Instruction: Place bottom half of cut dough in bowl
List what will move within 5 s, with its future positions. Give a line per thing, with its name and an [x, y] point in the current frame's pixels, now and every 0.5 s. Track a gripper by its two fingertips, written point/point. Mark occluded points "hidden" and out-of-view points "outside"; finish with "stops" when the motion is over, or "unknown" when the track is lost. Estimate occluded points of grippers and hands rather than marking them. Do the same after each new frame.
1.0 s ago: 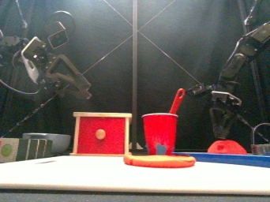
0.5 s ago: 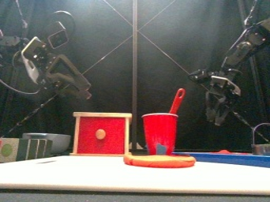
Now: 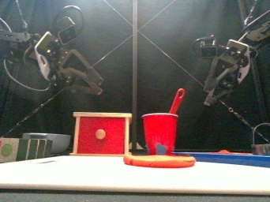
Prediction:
red-orange dough half: [159, 161] [159, 161] [159, 161] [159, 161] [159, 161] [159, 161] [159, 161] [159, 161] [159, 161] [159, 161] [162, 126]
left gripper: [102, 81]/[100, 92] [128, 93]/[126, 104] [139, 87]/[136, 98] [150, 81]/[147, 93] [161, 100]/[156, 110] [156, 119]/[153, 128] [152, 150]/[148, 149] [151, 166]/[147, 157] [151, 167]/[147, 158] [153, 165]/[149, 159] [156, 125]/[151, 124]
right gripper: [206, 90]/[207, 105] [197, 65]/[193, 85] [199, 68]/[194, 87] [200, 71]/[194, 90] [201, 72]/[195, 91] [202, 74]/[196, 93] [204, 75]/[197, 94] [206, 76]/[200, 96] [209, 78]/[202, 98] [210, 79]/[203, 99] [213, 80]/[205, 100]

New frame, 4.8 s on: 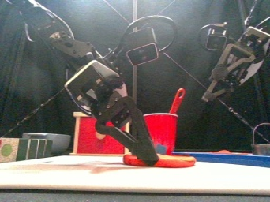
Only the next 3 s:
red-orange dough half: [159, 161] [165, 77] [114, 69] [81, 88] [65, 109] [55, 121] hidden
left gripper: [153, 164]/[149, 159] [159, 70]/[154, 74] [110, 62]/[107, 67] [80, 82]/[78, 85] [67, 102]/[63, 106] [62, 111]/[55, 118] [65, 107]/[55, 118]
right gripper: [211, 79]/[204, 100] [214, 82]/[206, 102] [215, 83]/[207, 102] [215, 83]/[207, 102] [217, 83]/[208, 103] stops

